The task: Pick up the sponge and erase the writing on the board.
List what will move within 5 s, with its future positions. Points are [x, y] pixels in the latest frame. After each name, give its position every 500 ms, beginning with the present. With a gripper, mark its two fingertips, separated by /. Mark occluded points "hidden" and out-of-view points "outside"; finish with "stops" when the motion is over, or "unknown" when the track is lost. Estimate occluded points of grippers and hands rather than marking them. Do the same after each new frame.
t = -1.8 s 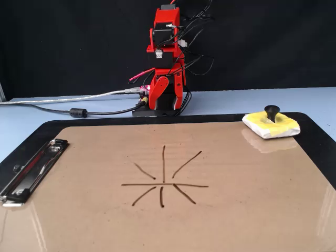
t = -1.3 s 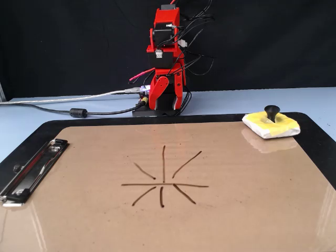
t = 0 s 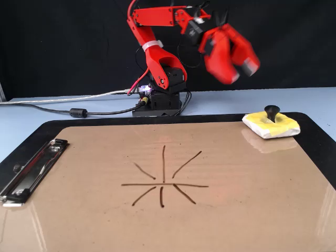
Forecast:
yellow and white sponge with black knob: [271, 124] [271, 124] [271, 124] [269, 125] [199, 127] [159, 129] [144, 146] [132, 159] [143, 153] [153, 147] [161, 142]
red robot gripper: [234, 82]/[255, 72] [278, 104]/[288, 96] [274, 123]/[284, 113] [272, 126]/[280, 117] [194, 127]/[207, 124] [148, 128]/[164, 129] [132, 146]/[146, 147] [118, 160]/[131, 161] [131, 155]/[143, 155] [143, 150]/[155, 150] [152, 145]/[163, 145]

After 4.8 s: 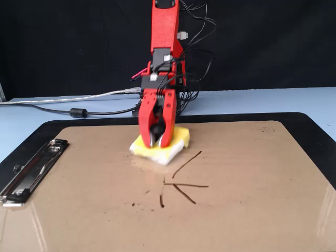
yellow and white sponge with black knob: [160, 143] [162, 139] [165, 134] [166, 131] [169, 143] [187, 149] [197, 140] [204, 153] [180, 150] [180, 161] [180, 169]
red robot gripper: [150, 147]/[162, 147] [154, 143]/[165, 143] [157, 140]/[168, 140] [158, 136]/[169, 136] [161, 148]/[172, 147] [182, 155]/[194, 154] [195, 146]/[207, 143] [201, 159]/[214, 157] [174, 156]/[185, 155] [174, 167]/[186, 166] [175, 175]/[188, 174]

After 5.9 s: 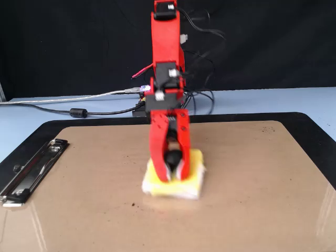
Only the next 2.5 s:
yellow and white sponge with black knob: [174, 173] [166, 182] [158, 192] [228, 140] [262, 116] [253, 124]
red robot gripper: [167, 181]/[180, 180] [158, 189]/[172, 189] [149, 198]/[163, 197] [230, 145]/[242, 140] [273, 120]/[284, 111] [236, 109]/[257, 101]

